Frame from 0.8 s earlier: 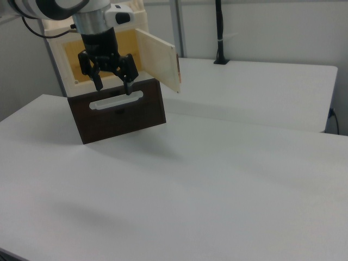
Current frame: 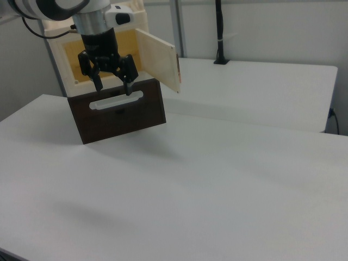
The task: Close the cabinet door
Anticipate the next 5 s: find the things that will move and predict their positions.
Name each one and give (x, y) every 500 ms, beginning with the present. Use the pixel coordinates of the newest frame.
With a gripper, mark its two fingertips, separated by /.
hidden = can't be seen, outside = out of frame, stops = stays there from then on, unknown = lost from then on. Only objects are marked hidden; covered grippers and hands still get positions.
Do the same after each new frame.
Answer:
cream cabinet door with brown handle: (158, 59) (158, 59) (158, 59) (158, 59) (157, 59) (139, 60) (121, 61) (110, 61) (108, 59) (106, 57) (105, 57)
gripper: (130, 94)/(102, 90) (135, 84)/(121, 81) (156, 45)/(156, 45) (176, 24)/(176, 24) (185, 38)/(184, 38) (172, 43)/(172, 43) (147, 52)/(147, 52) (122, 61)/(122, 61) (102, 54)/(102, 54) (102, 59)/(102, 59) (98, 74)/(96, 73)

